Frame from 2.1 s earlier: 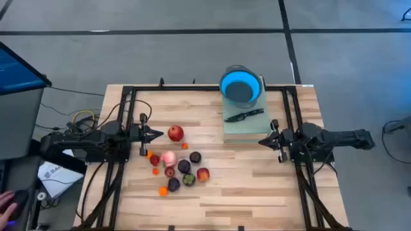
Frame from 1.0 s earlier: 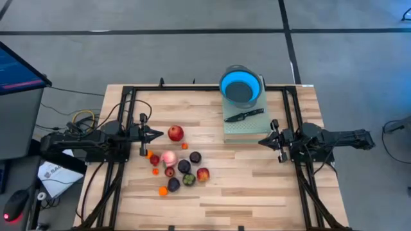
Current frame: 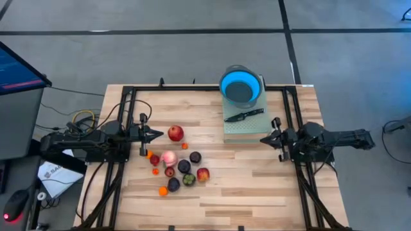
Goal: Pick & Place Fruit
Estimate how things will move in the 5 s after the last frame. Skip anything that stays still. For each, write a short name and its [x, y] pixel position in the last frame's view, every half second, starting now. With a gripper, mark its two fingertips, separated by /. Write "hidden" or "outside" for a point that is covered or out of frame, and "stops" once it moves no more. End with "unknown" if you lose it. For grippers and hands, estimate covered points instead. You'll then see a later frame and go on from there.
red-yellow apple: [203, 175] [203, 175] [203, 175] [203, 175] [203, 175] hidden hidden hidden hidden [211, 150] [228, 97]
robot's right gripper: [261, 140]/[261, 140] [266, 148]/[266, 147] [226, 173]/[226, 172] [212, 190]/[204, 178] [209, 181]/[198, 170] [203, 173]/[194, 163] [202, 177]/[194, 165] [202, 176]/[195, 165] [206, 183]/[201, 170] [208, 165]/[209, 151] [223, 93]/[231, 84]

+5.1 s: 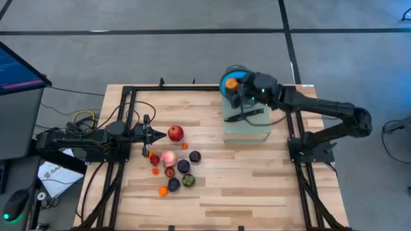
red pomegranate: [175, 133] [175, 133] [175, 133] [175, 133] [175, 133] [175, 133] [175, 133] [175, 133] [176, 132] [177, 130] [180, 126]
robot's left gripper: [167, 135]/[167, 135] [167, 135]/[167, 135] [167, 135]/[167, 135] [166, 134]/[166, 135] [166, 134]/[166, 134] [166, 134]/[166, 134] [172, 141]/[172, 142] [171, 133]/[173, 146] [169, 128]/[176, 140] [170, 126]/[178, 136] [171, 123]/[179, 134]
robot's right gripper: [226, 87]/[235, 79] [228, 85]/[237, 79] [229, 84]/[238, 80] [228, 84]/[239, 79] [231, 78]/[242, 73] [225, 106]/[234, 94] [216, 176]/[221, 161] [211, 178]/[218, 166] [208, 172]/[216, 160] stops

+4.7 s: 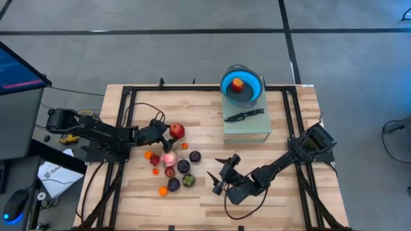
red pomegranate: [177, 131] [182, 123] [184, 120] [184, 120] [186, 120] [184, 119] [187, 145] [200, 164] [209, 161] stops
dark round fruit: [195, 157] [195, 157] [195, 157] [195, 157] [195, 157] [195, 157] [195, 157] [195, 151] [191, 138] [187, 132] [191, 133]
robot's left gripper: [171, 126]/[178, 137] [171, 123]/[180, 134] [173, 120]/[182, 130] [176, 113]/[186, 120] [180, 115]/[190, 122] [180, 116]/[189, 125] [193, 138]/[192, 154] [194, 151]/[191, 168] [194, 152]/[191, 168] [199, 149]/[196, 164] [203, 155]/[198, 169]
robot's right gripper: [207, 172]/[215, 160] [207, 172]/[215, 160] [207, 171]/[215, 160] [206, 170]/[214, 158] [206, 170]/[214, 158] [207, 171]/[214, 159] [214, 182]/[220, 167] [201, 179]/[201, 158] [205, 180]/[205, 160] [211, 184]/[216, 168] [209, 170]/[218, 159]

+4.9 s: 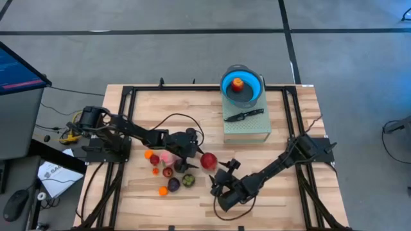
red-yellow apple: [238, 84] [238, 84] [238, 84] [238, 84] [238, 84] [238, 84] hidden hidden [234, 92] stops
red pomegranate: [209, 161] [209, 159] [211, 165] [212, 171] [213, 176] [232, 121] [236, 102] [239, 84] stops
robot's left gripper: [203, 155]/[198, 169] [204, 155]/[199, 168] [202, 157]/[196, 170] [201, 157]/[196, 170] [200, 150]/[195, 164] [195, 146]/[192, 161] stops
robot's right gripper: [209, 173]/[218, 161] [208, 165]/[217, 153] [204, 165]/[214, 152] [204, 164]/[212, 151] [209, 184]/[215, 168] [228, 125]/[237, 108] [247, 90]/[258, 76] [245, 93]/[255, 79] [245, 93]/[254, 79] [243, 90]/[253, 76] [243, 90]/[254, 77]

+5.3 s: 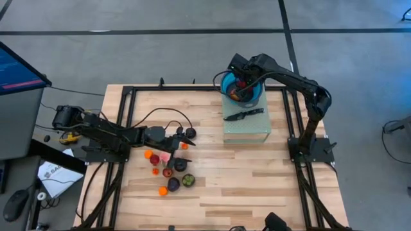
robot's left gripper: [195, 146]/[192, 161] [195, 146]/[192, 161] [194, 144]/[191, 159] [181, 138]/[180, 153] [167, 156]/[165, 168] [164, 150]/[166, 161] [161, 151]/[166, 162] [166, 149]/[170, 159] [168, 145]/[172, 157] [171, 146]/[176, 158] [174, 151]/[176, 162]
robot's right gripper: [243, 90]/[254, 78] [238, 83]/[250, 69] [227, 99]/[237, 84] [204, 156]/[213, 142] [203, 160]/[210, 147] [200, 161]/[207, 148] stops

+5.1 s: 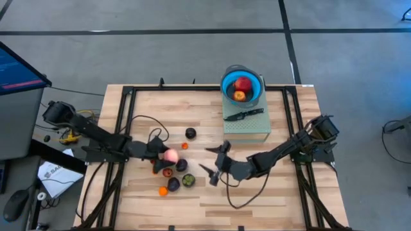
pink peach: [171, 157] [172, 153] [173, 152] [173, 152] [173, 151] [175, 156] [190, 161] [214, 144] [234, 109] [248, 87] [251, 86]
robot's left gripper: [174, 152]/[176, 163] [177, 150]/[177, 158] [178, 148]/[177, 156] [178, 148]/[177, 155] [178, 148]/[177, 156] [179, 144]/[178, 153] [178, 137]/[174, 148] stops
robot's right gripper: [198, 166]/[204, 151] [189, 175]/[187, 158] [177, 165]/[175, 149] [172, 159]/[170, 145] [172, 157]/[171, 143] [172, 161]/[172, 147] [185, 171]/[186, 156] [216, 161]/[222, 146] [232, 109]/[241, 97] [242, 86]/[253, 81] [244, 85]/[257, 81]

